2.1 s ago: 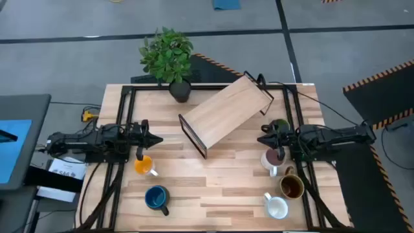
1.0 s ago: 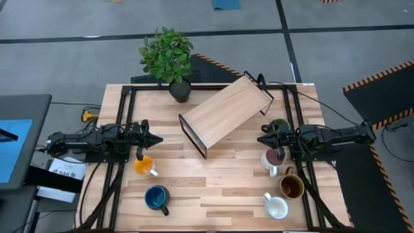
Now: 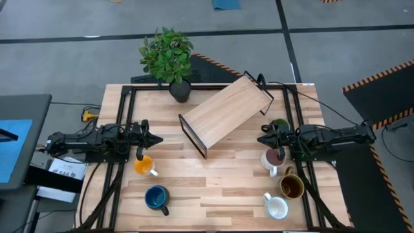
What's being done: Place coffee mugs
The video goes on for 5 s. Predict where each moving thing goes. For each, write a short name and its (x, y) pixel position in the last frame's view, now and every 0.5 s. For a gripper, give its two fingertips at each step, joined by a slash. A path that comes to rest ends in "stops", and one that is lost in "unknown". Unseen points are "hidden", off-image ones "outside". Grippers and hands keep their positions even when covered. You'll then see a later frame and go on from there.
white mug with orange interior: (145, 166) (145, 166) (145, 166) (145, 166) (145, 166) (145, 166) (153, 152) (162, 135) (172, 118) (184, 115) (193, 112)
robot's left gripper: (163, 141)/(163, 141) (162, 135)/(162, 135) (152, 108)/(152, 108) (164, 119)/(164, 119) (155, 144)/(154, 150) (146, 151)/(143, 160) (146, 152)/(144, 160) (144, 154)/(144, 154) (169, 104)/(169, 105) (190, 101)/(190, 101) (191, 103)/(192, 104)

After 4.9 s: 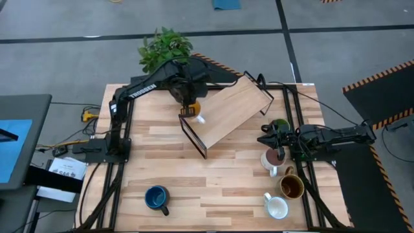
robot's left gripper: (191, 103)/(191, 103) (190, 106)/(190, 106) (194, 101)/(194, 107) (189, 90)/(191, 98) (182, 105)/(184, 112) (170, 110)/(170, 118) (172, 112)/(171, 120) stops
robot's right gripper: (258, 140)/(258, 139) (258, 140)/(258, 139) (258, 140)/(258, 139) (258, 140)/(258, 139) (258, 140)/(258, 139) (261, 134)/(261, 134) (279, 111)/(278, 111) (262, 155)/(262, 154) (265, 170)/(267, 169) (260, 164)/(261, 164) (266, 161)/(270, 160)

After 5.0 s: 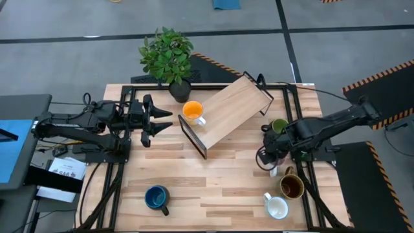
white mug with mauve interior: (274, 159) (274, 159) (272, 159) (241, 146) (217, 130) stops
robot's right gripper: (266, 161)/(270, 160) (261, 160)/(267, 157) (262, 162)/(264, 161) (237, 144)/(238, 144) (221, 137)/(221, 136) (219, 140)/(219, 139) (213, 142)/(214, 136) (220, 132)/(221, 125) (251, 125)/(254, 120) (272, 134)/(279, 131) (272, 133)/(280, 130)

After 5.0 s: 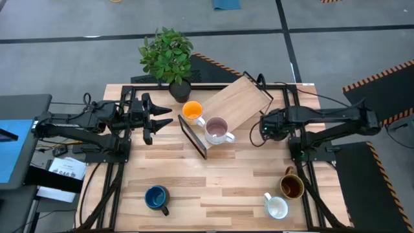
black mug with green interior: (278, 129) (278, 129) (265, 122) (253, 114) (237, 107) (219, 99) stops
robot's right gripper: (272, 133)/(280, 130) (271, 131)/(278, 129) (274, 138)/(275, 137) (260, 127)/(260, 126) (224, 103)/(224, 103) (213, 105)/(214, 105) (213, 106)/(214, 105) (213, 106)/(214, 105) (209, 107)/(210, 106) (206, 104)/(211, 99) (228, 107)/(233, 99)

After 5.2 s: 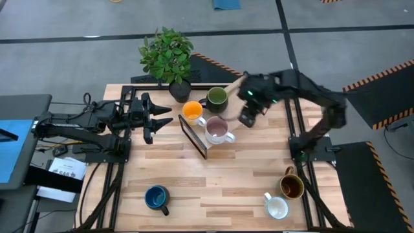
brown mug: (290, 185) (290, 185) (290, 185) (290, 185) (282, 170) (268, 146) (254, 121) (244, 115) (241, 113) stops
robot's right gripper: (241, 114)/(246, 106) (273, 153)/(276, 145) (287, 177)/(283, 167) (288, 182)/(284, 173) (286, 178)/(284, 175) (284, 162)/(283, 160) (259, 113)/(260, 112) (248, 108)/(248, 107) (246, 108)/(248, 106) (242, 107)/(245, 104) (244, 100)/(249, 95)

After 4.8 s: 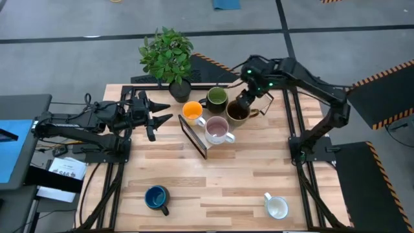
pale blue textured mug: (276, 206) (276, 206) (276, 206) (276, 206) (276, 206) (277, 206) (264, 166) (250, 78) (246, 76) (245, 79) (246, 82)
robot's right gripper: (241, 99)/(245, 95) (255, 125)/(258, 118) (274, 174)/(276, 166) (282, 198)/(287, 190) (276, 204)/(282, 197) (282, 202)/(283, 201) (272, 161)/(272, 160) (260, 79)/(261, 78) (254, 76)/(255, 75) (251, 82)/(252, 81) (252, 82)/(253, 81)

